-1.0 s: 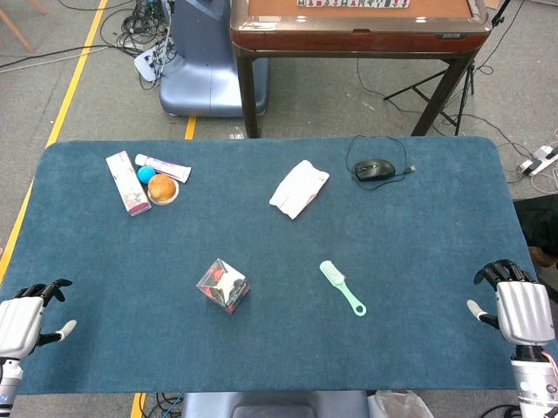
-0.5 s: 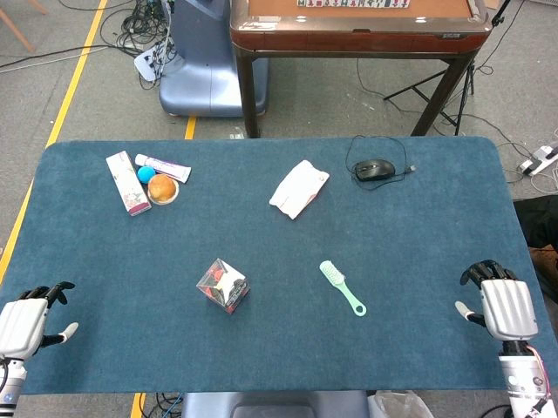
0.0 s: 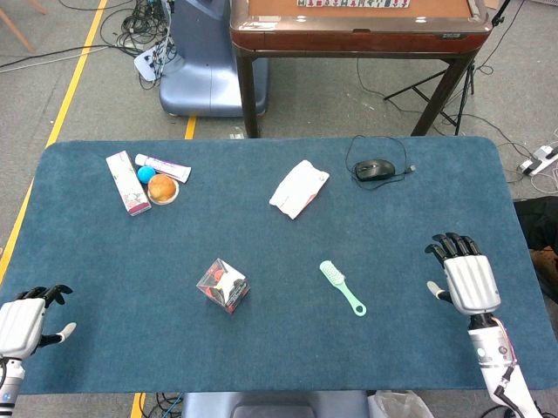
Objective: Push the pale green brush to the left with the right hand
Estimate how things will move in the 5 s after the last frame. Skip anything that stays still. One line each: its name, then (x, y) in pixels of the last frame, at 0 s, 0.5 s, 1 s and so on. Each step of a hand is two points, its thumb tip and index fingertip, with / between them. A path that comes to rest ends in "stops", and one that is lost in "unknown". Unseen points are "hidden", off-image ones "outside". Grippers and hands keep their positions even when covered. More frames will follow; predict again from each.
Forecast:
pale green brush: (343, 286) (343, 286) (343, 286) (343, 286) (342, 286) (339, 284) (333, 279) (326, 272) (317, 264) (309, 257) (293, 254)
left robot hand: (75, 324)/(72, 292) (65, 323)/(59, 304) (52, 325)/(45, 306) (45, 327)/(37, 309) (41, 327)/(33, 310) (37, 327)/(28, 311) (27, 327)/(17, 312) (18, 328)/(7, 314) (9, 329)/(0, 316) (5, 330)/(0, 317) (4, 329)/(0, 316)
right robot hand: (428, 283)/(425, 252) (401, 273)/(390, 227) (371, 273)/(352, 228) (353, 279)/(329, 237) (344, 282)/(317, 243) (339, 281)/(312, 241) (333, 276)/(305, 236) (326, 268)/(297, 229) (318, 260)/(290, 221) (309, 253)/(282, 214) (293, 250)/(265, 212)

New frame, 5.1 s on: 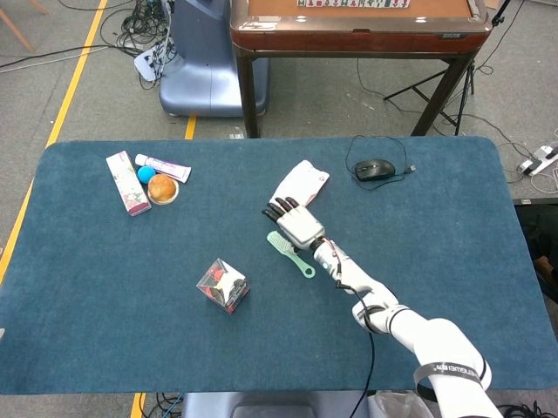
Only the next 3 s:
pale green brush: (290, 253) (277, 251) (272, 251) stops
left robot hand: (4, 329)/(0, 316) (2, 329)/(0, 316) (8, 328)/(1, 316) (24, 326)/(13, 315) (41, 325)/(31, 313) (49, 324)/(39, 311) (53, 322)/(44, 308)
right robot hand: (290, 250)/(262, 212) (276, 246)/(248, 208) (275, 249)/(247, 209) (311, 252)/(286, 208) (384, 260)/(369, 209) (438, 277)/(437, 221) (473, 293)/(488, 237)

